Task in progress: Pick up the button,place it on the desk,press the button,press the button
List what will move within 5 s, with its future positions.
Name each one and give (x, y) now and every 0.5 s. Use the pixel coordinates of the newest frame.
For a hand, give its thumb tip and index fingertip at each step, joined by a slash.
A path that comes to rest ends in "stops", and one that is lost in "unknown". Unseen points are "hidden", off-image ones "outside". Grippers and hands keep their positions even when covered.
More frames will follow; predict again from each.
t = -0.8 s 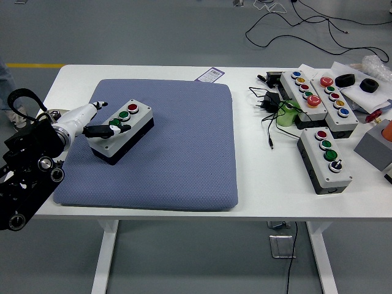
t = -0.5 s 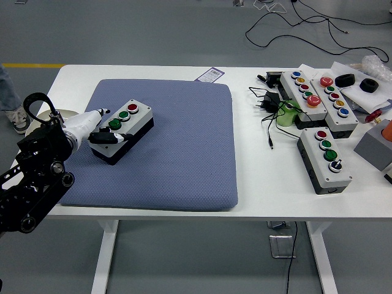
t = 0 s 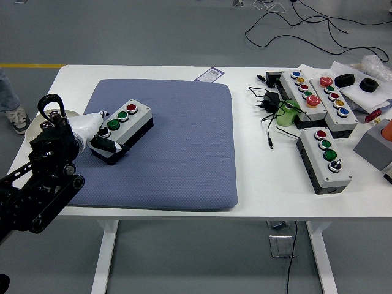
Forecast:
grey push-button box: (120, 132) (124, 130) (139, 127) (158, 140) (161, 148) (156, 148) (153, 149) stops
white and black robot hand: (127, 149)/(108, 114) (120, 151)/(109, 113) (129, 149)/(125, 110) (144, 158)/(150, 119) (145, 163)/(156, 126) (140, 163)/(151, 126) (143, 155)/(147, 111) (145, 85)/(128, 52) (153, 112)/(141, 93) (162, 136)/(153, 126) (167, 141)/(160, 132)

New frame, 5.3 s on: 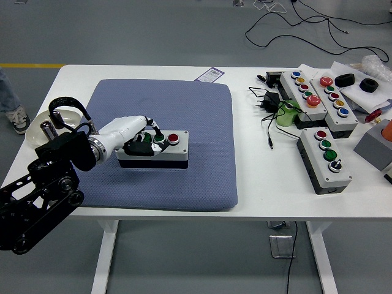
white and black robot hand: (168, 143)/(160, 135) (167, 148)/(160, 138) (178, 138)/(170, 129) (182, 144)/(174, 136) (181, 146)/(174, 138) (167, 115)/(160, 107) (108, 60)/(112, 64) (61, 45)/(75, 52) (59, 60)/(76, 62) (69, 74)/(90, 76) (77, 83)/(97, 84)

